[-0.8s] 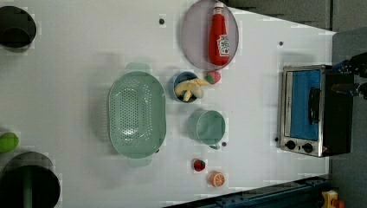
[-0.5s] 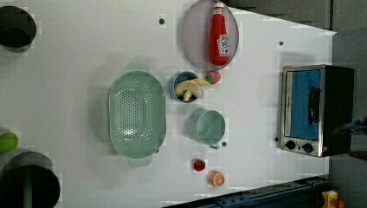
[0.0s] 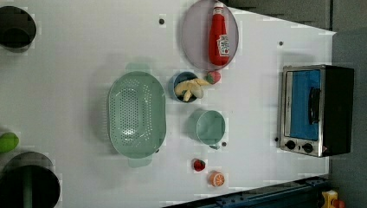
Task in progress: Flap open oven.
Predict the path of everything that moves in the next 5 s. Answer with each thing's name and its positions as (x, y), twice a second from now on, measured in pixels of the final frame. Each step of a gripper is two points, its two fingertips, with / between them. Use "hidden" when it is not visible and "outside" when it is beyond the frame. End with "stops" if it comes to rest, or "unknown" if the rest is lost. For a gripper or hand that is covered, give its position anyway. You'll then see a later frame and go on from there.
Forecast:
blue oven door with black handle: (304, 105) (304, 105) (304, 105) (304, 105) (304, 105) (304, 105) (304, 105) (304, 105) (302, 105) (297, 105) (284, 104)
robot gripper: outside (344, 134)/(347, 140) (343, 125)/(346, 129) (336, 120)/(340, 123) (328, 116)/(332, 118) (320, 111)/(325, 112) (315, 108)/(320, 109) (312, 108)/(318, 108) (307, 107)/(312, 108) (295, 106)/(300, 106) (275, 106)/(281, 106)

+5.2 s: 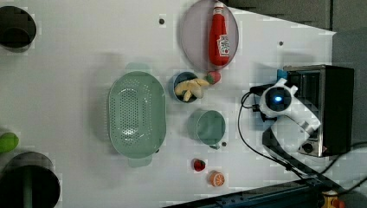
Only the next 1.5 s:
robot gripper: (267, 106)/(273, 106) (260, 106)/(265, 106) (253, 106)/(259, 109) (274, 96)/(281, 100)

